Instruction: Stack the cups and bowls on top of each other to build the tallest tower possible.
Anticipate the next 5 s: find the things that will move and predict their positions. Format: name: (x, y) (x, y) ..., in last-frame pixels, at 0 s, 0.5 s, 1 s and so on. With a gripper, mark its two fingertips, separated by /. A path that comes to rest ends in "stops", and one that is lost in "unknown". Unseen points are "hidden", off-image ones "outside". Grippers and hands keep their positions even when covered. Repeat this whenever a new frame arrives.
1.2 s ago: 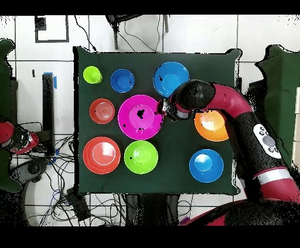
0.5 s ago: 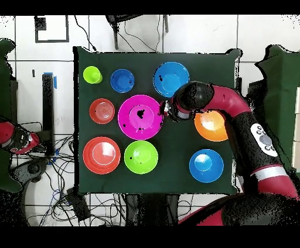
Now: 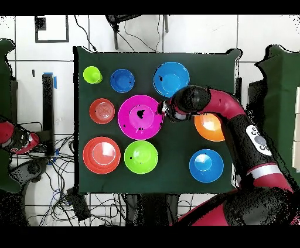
large magenta bowl: (140, 117) (140, 117) (140, 117) (140, 117) (140, 116) (140, 115) (139, 109) (143, 106) (151, 104) (161, 99) (170, 90)
gripper: (159, 113)/(166, 115) (160, 110)/(168, 113) (160, 110)/(167, 113) (157, 113)/(164, 115) (159, 115)/(159, 115) (159, 115)/(159, 115) (156, 118)/(156, 118) (162, 116)/(162, 116) (169, 117)/(169, 117) (180, 113)/(180, 113) (191, 102)/(191, 102)

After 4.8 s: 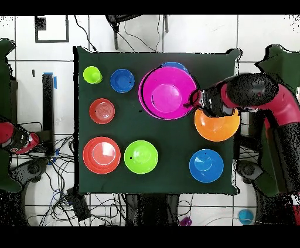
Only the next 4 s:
large magenta bowl: (168, 93) (173, 86) (174, 81) (175, 80) (175, 80) (172, 80) (170, 78) (171, 77) (172, 76)
gripper: (188, 105)/(188, 105) (192, 98)/(192, 98) (193, 92)/(193, 92) (195, 90)/(195, 90) (194, 90)/(194, 90) (191, 91)/(191, 91) (188, 88)/(188, 88) (190, 86)/(190, 86) (190, 86)/(190, 86)

